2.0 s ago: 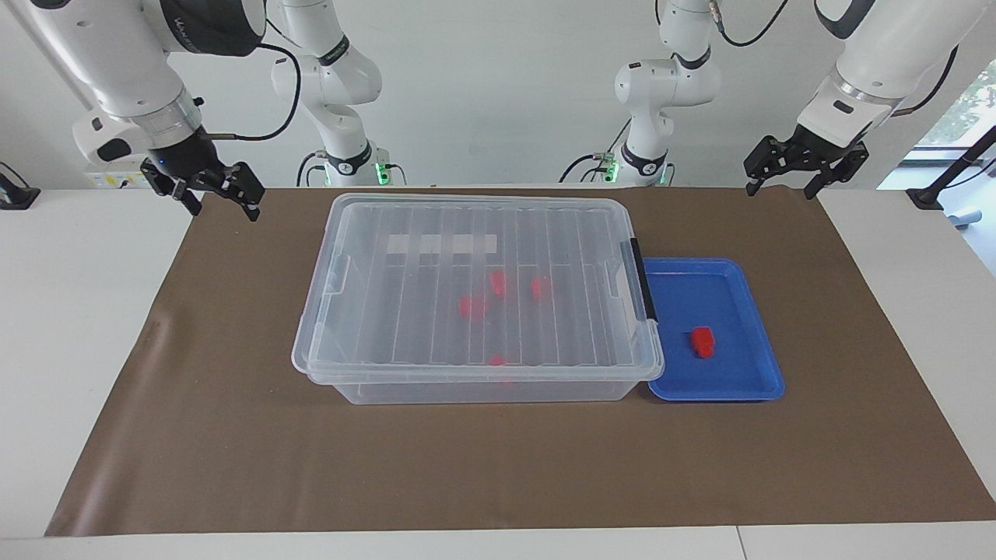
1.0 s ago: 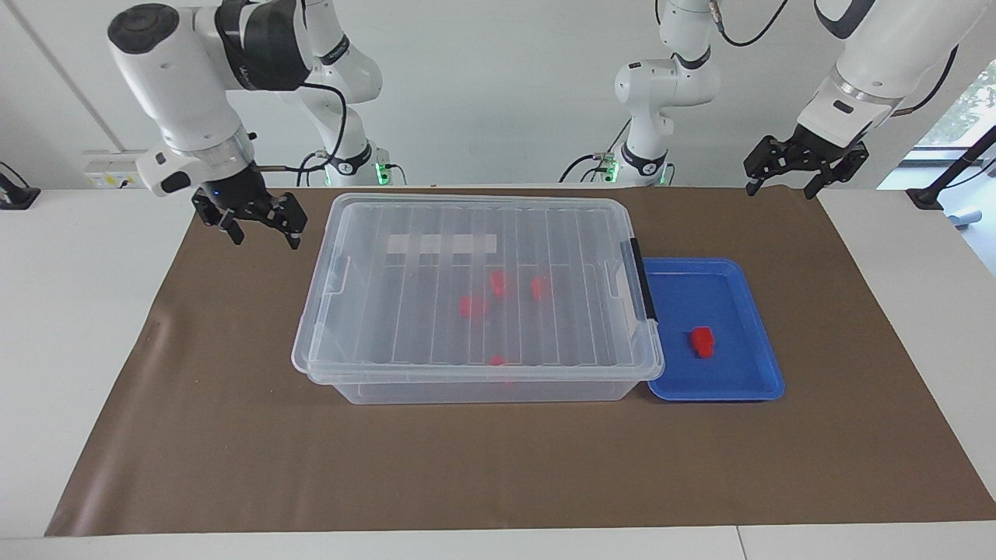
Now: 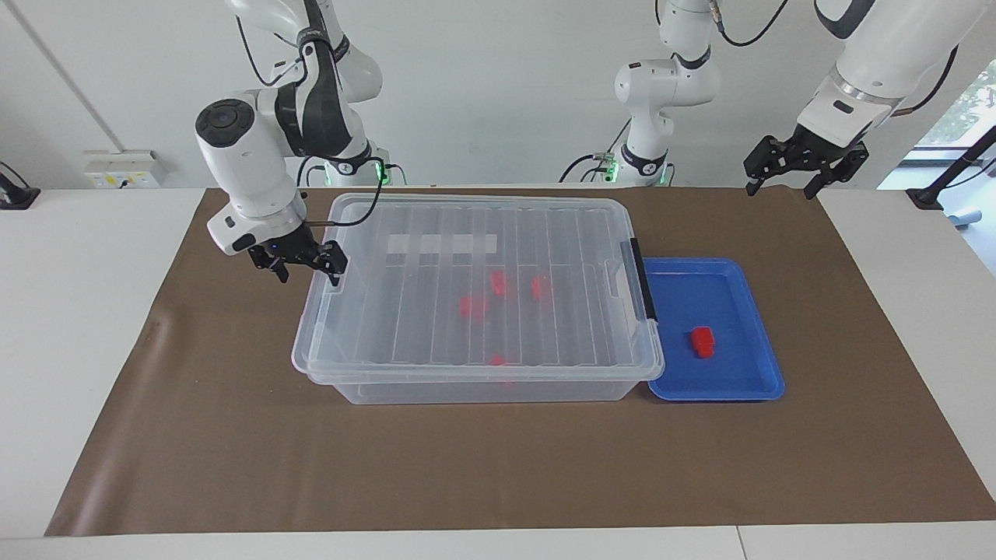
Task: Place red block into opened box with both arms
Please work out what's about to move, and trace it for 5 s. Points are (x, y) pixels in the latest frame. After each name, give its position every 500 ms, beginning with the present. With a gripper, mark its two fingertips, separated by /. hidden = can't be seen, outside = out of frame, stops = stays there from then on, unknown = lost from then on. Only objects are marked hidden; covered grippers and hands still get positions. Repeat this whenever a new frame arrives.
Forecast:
clear plastic lid: (479, 285) (475, 285) (440, 285) (410, 285) (391, 285) (372, 285) (361, 285) stops
red block: (702, 341) (702, 341) (702, 341) (702, 341) (702, 341) (702, 341) (702, 341) (702, 341) (706, 335) (715, 324) (701, 292)
robot's left gripper: (756, 190)/(811, 191) (756, 190)/(811, 191) (756, 190)/(811, 191) (756, 190)/(811, 191) (755, 190)/(810, 192) (739, 235)/(791, 237) (703, 287)/(750, 289) (689, 327)/(733, 329) (684, 335)/(722, 337) (699, 338)/(714, 337) (720, 273)/(738, 273)
robot's right gripper: (288, 279)/(335, 282) (271, 279)/(318, 281) (239, 283)/(288, 282) (208, 283)/(258, 280) (183, 281)/(234, 276) (170, 279)/(221, 273) (165, 278)/(216, 272) (196, 251)/(252, 248) (218, 213)/(275, 211) stops

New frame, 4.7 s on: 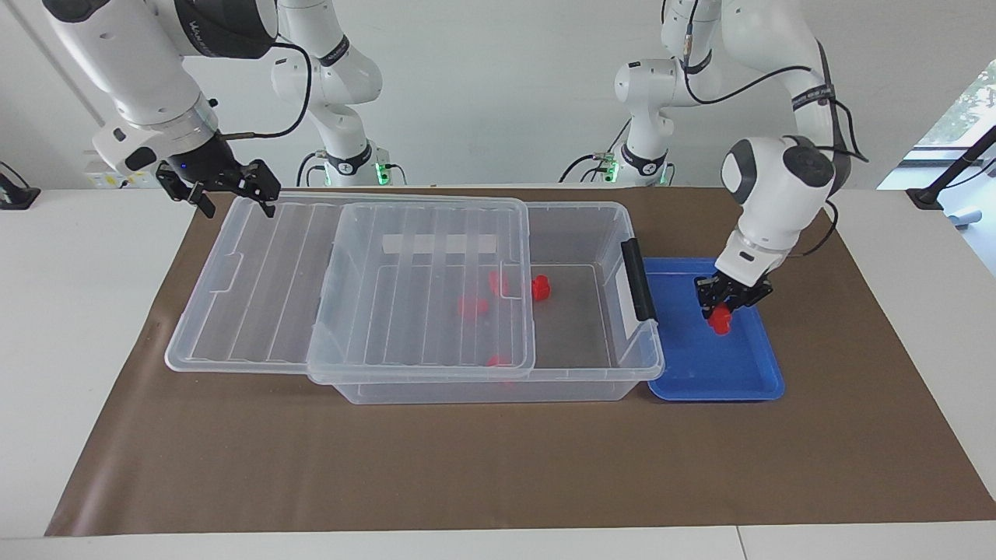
red block: (719, 319) (687, 271) (632, 297) (585, 329) (580, 349) stops
robot's left gripper: (710, 315)/(726, 315) (687, 263)/(705, 263) (588, 290)/(605, 290) (575, 329)/(591, 328) (570, 348)/(586, 347) (562, 346)/(586, 346) (557, 330)/(601, 329) (583, 273)/(631, 271) (671, 257)/(722, 255) (727, 242)/(778, 239) (758, 218)/(811, 215)
robot's right gripper: (214, 212)/(270, 212) (208, 212)/(264, 212) (205, 211)/(260, 212) (204, 211)/(260, 212) (204, 211)/(260, 212) (204, 211)/(260, 212) (202, 211)/(257, 212) (197, 210)/(252, 212) (167, 236)/(192, 235) (171, 264)/(171, 264) (187, 276)/(187, 276)

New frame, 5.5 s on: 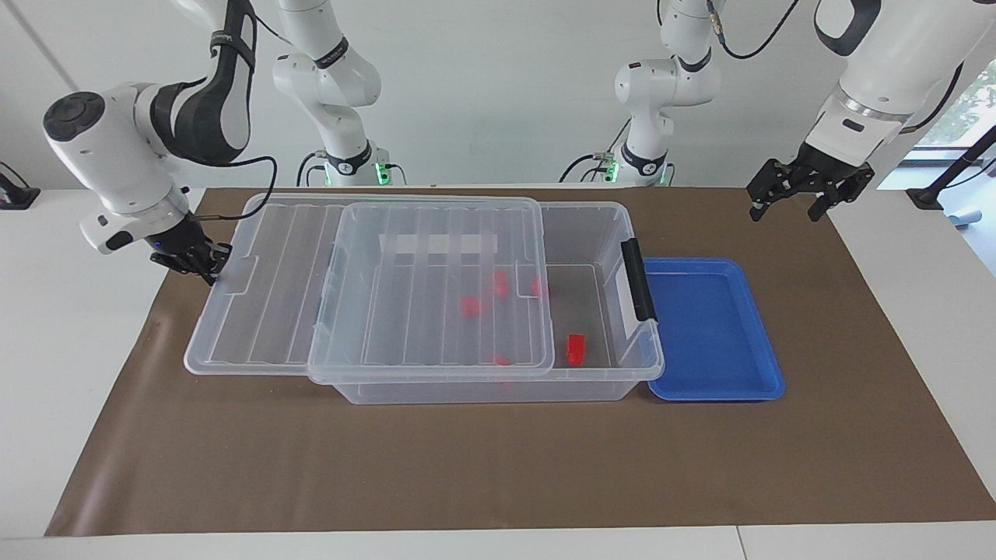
clear plastic lid: (380, 285) (423, 285) (454, 285) (469, 285) (475, 285) stops
robot's right gripper: (214, 281)/(215, 281) (256, 284)/(256, 284) (284, 284)/(284, 284) (302, 282)/(302, 283) (306, 282)/(306, 282) (309, 282)/(309, 282) (311, 282)/(311, 282) (305, 275)/(305, 275) (258, 221)/(263, 222) (226, 212)/(272, 217) (217, 205)/(271, 211)

